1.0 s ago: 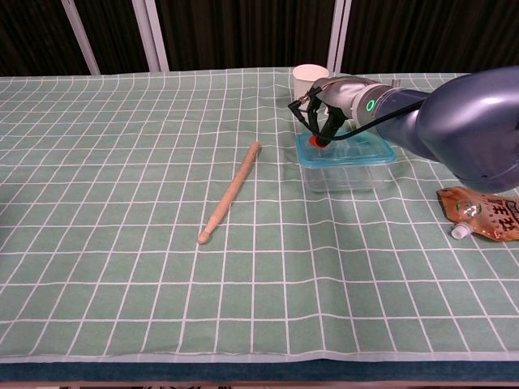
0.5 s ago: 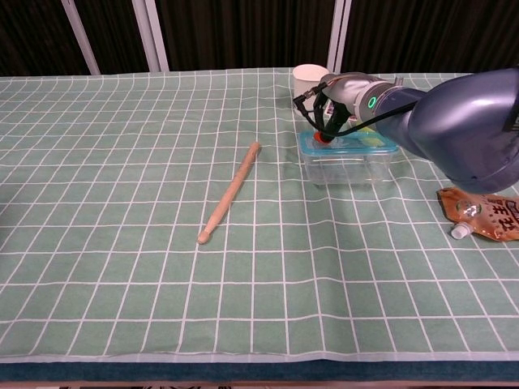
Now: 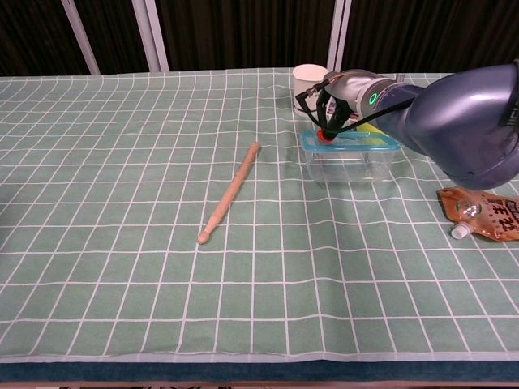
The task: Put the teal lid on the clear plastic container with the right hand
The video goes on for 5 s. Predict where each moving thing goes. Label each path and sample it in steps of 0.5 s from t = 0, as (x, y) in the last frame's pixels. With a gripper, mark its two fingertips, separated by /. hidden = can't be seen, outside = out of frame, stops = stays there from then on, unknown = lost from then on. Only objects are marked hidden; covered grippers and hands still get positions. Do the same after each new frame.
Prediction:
teal lid: (349, 141) (351, 147) (350, 153) (350, 153) (351, 154) (352, 153) (352, 153) (351, 151) (351, 150) (354, 149) (357, 152)
clear plastic container: (349, 157) (349, 163) (349, 168) (350, 169) (350, 169) (350, 169) (350, 169) (350, 167) (351, 166) (353, 166) (355, 168)
black gripper with red fingertips: (319, 133)/(324, 139) (316, 127)/(321, 133) (315, 125)/(320, 131) (312, 125)/(317, 132) (313, 124)/(318, 130) (313, 125)/(318, 132) (308, 127)/(313, 134) (309, 134)/(315, 140) (310, 135)/(316, 142) (313, 135)/(319, 142) (317, 137)/(323, 143)

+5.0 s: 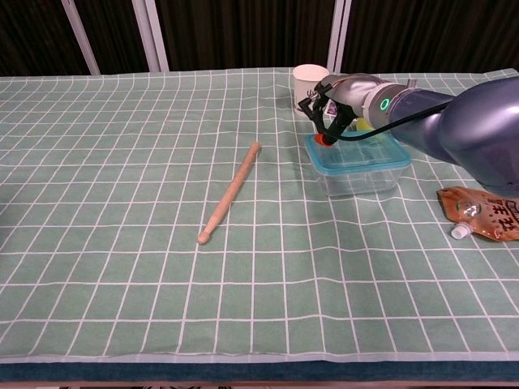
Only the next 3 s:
black gripper with red fingertips: (317, 137)/(323, 143) (316, 139)/(322, 144) (315, 141)/(321, 148) (315, 143)/(320, 149) (314, 116)/(320, 122) (424, 99)/(428, 103) (490, 88)/(492, 92)

